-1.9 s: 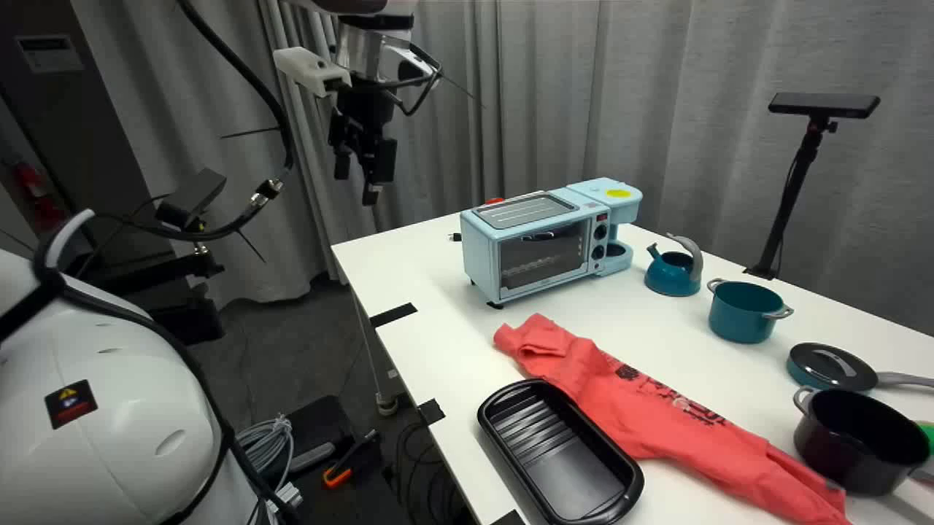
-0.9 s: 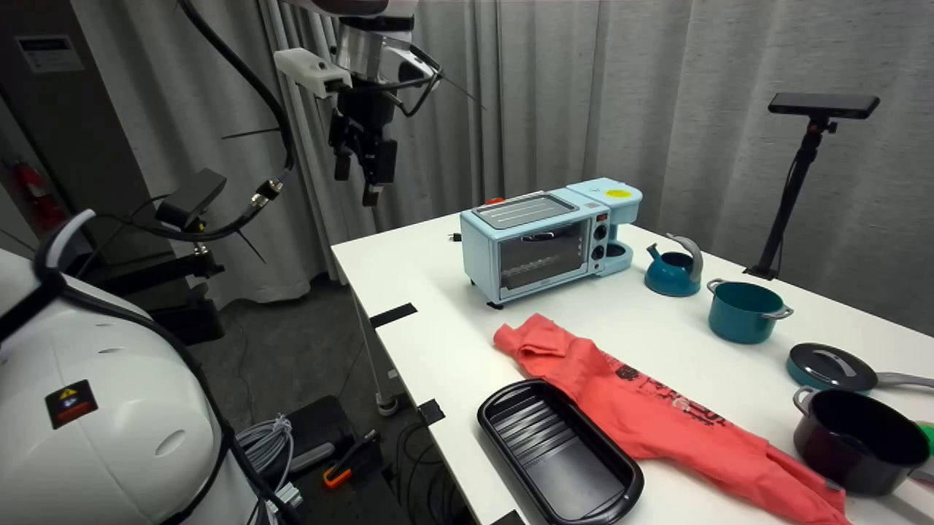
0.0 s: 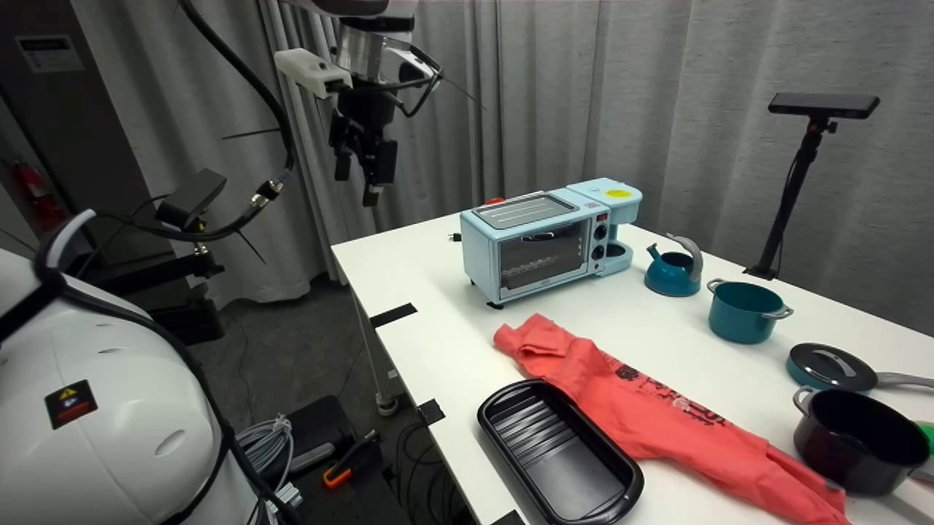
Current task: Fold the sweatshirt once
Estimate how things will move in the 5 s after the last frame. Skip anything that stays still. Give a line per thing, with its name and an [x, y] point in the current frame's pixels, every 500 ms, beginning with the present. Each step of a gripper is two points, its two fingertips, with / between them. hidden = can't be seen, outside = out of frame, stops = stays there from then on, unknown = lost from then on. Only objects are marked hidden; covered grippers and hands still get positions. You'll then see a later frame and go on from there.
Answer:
gripper: [371, 204]/[345, 181] [403, 200]/[376, 179] [468, 206]/[436, 188] [513, 232]/[477, 215] [523, 234]/[486, 217] [530, 244]/[494, 226] [549, 293]/[516, 271] [561, 327]/[530, 303] [569, 337]/[539, 313] [568, 339]/[538, 315] [558, 339]/[528, 316]

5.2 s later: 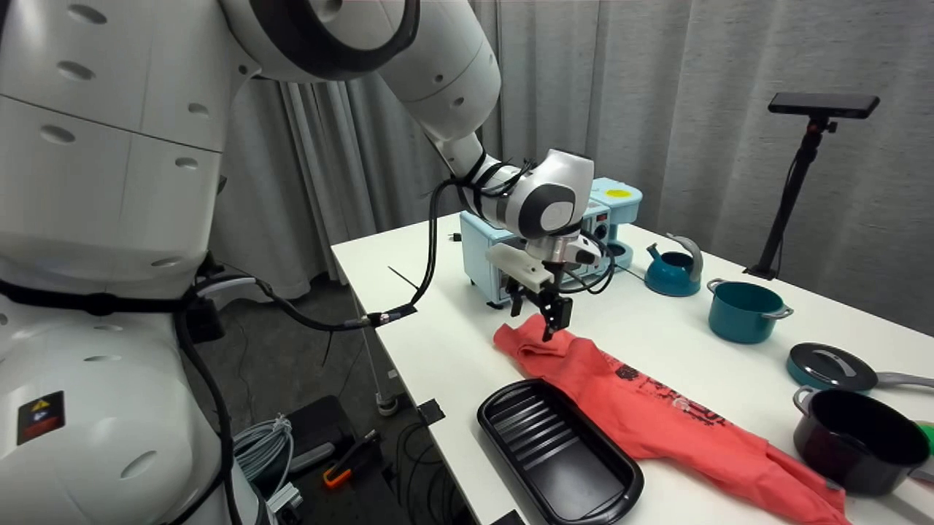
gripper: [546, 339]/[517, 317] [531, 358]/[503, 336] [520, 353]/[504, 341] [516, 338]/[516, 338] [517, 314]/[517, 314] [527, 288]/[527, 288] [560, 278]/[560, 278] [606, 294]/[606, 294] [657, 324]/[657, 324] [701, 351]/[701, 351] [749, 371]/[722, 344]

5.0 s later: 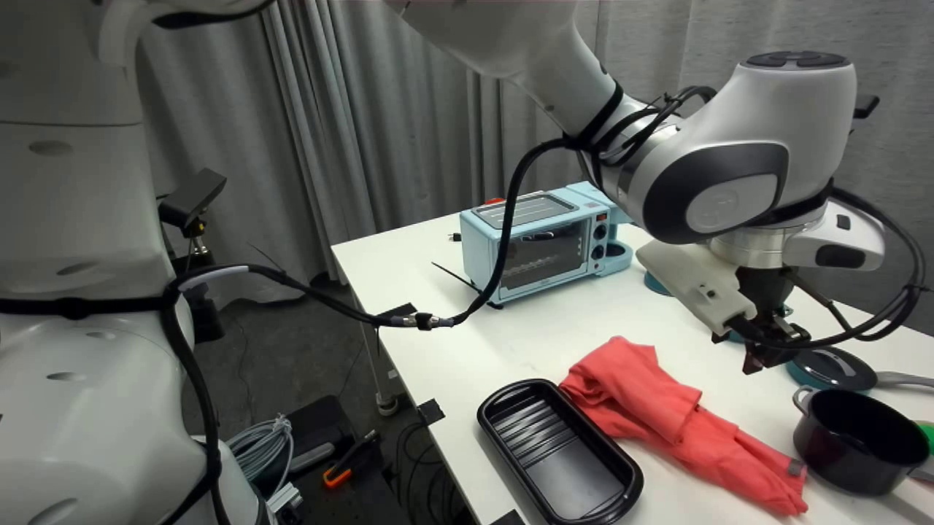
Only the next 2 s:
gripper: [749, 371]/[722, 344] [775, 365]/[720, 321] [762, 330]/[708, 290] [733, 310]/[681, 273] [731, 310]/[679, 273]

